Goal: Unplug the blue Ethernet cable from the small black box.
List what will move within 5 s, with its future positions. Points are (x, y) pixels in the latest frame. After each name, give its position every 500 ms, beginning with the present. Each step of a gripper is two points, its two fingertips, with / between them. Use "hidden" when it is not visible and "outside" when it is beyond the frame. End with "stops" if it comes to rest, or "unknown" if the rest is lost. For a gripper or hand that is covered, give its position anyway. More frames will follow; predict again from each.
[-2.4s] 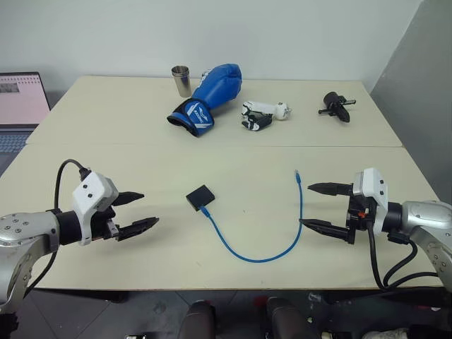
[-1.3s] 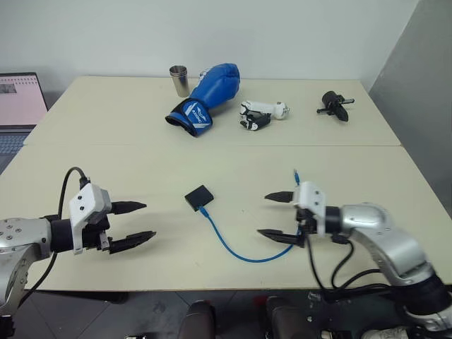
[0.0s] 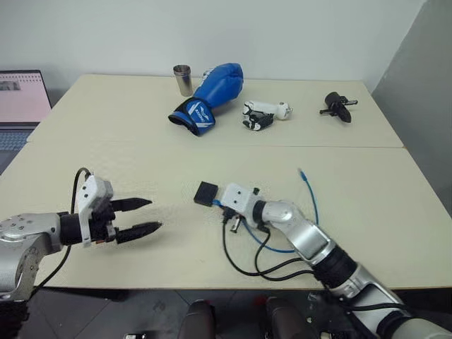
small black box: (206, 194) (202, 186) (191, 182) (193, 182) (196, 186) (198, 190) stops
blue Ethernet cable: (274, 218) (281, 205) (281, 196) (282, 196) (284, 198) (285, 202) stops
left gripper: (153, 202)/(162, 224) (176, 190)/(183, 206) (196, 184)/(198, 194) (201, 187)/(202, 191) (203, 192)/(204, 196) (203, 196)/(203, 202) stops
right gripper: (220, 202)/(218, 205) (221, 190)/(221, 195) (213, 182)/(215, 189) (213, 182)/(215, 189) (216, 182)/(217, 199) (225, 183)/(220, 201) (219, 188)/(214, 202) (218, 190)/(213, 203) (219, 193)/(216, 200) (223, 194)/(220, 201) (229, 194)/(225, 203)

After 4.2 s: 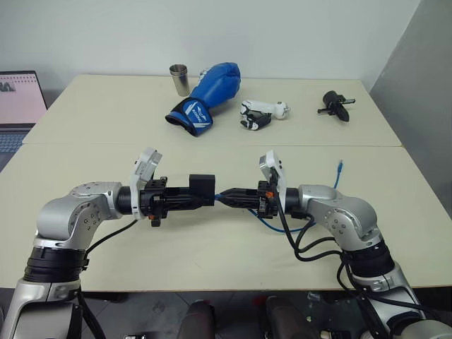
small black box: (202, 190) (201, 190) (199, 190) (199, 191) (202, 194) (204, 194) (204, 194) (202, 195) (195, 192) (200, 184) (179, 159)
blue Ethernet cable: (286, 204) (286, 204) (285, 203) (285, 203) (286, 205) (287, 205) (287, 205) (289, 206) (304, 205) (321, 192) (320, 191)
left gripper: (207, 196)/(207, 202) (206, 196)/(206, 202) (204, 196)/(204, 202) (204, 197)/(204, 203) (208, 198)/(208, 205) (209, 198)/(209, 205) (210, 199)/(210, 205) (207, 200)/(207, 206) (200, 197)/(200, 203) (205, 189)/(206, 194) (184, 160)/(189, 165)
right gripper: (220, 194)/(217, 199) (226, 194)/(222, 201) (232, 194)/(227, 204) (234, 194)/(229, 206) (224, 194)/(219, 206) (217, 195)/(212, 207) (218, 198)/(214, 205) (225, 200)/(222, 205) (256, 192)/(254, 196) (280, 161)/(276, 168) (258, 158)/(243, 181)

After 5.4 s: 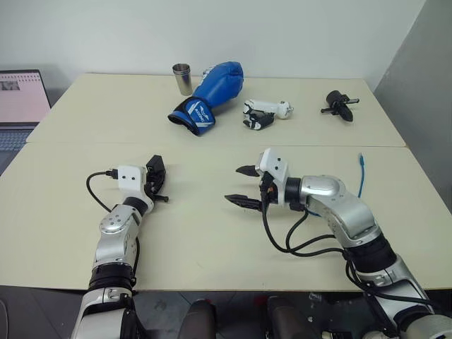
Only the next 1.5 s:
left gripper: (156, 168)/(163, 172) (149, 180)/(162, 189) (141, 194)/(160, 209) (138, 192)/(160, 211)
right gripper: (235, 170)/(224, 196) (251, 172)/(241, 198) (270, 175)/(260, 202) (284, 174)/(275, 203)

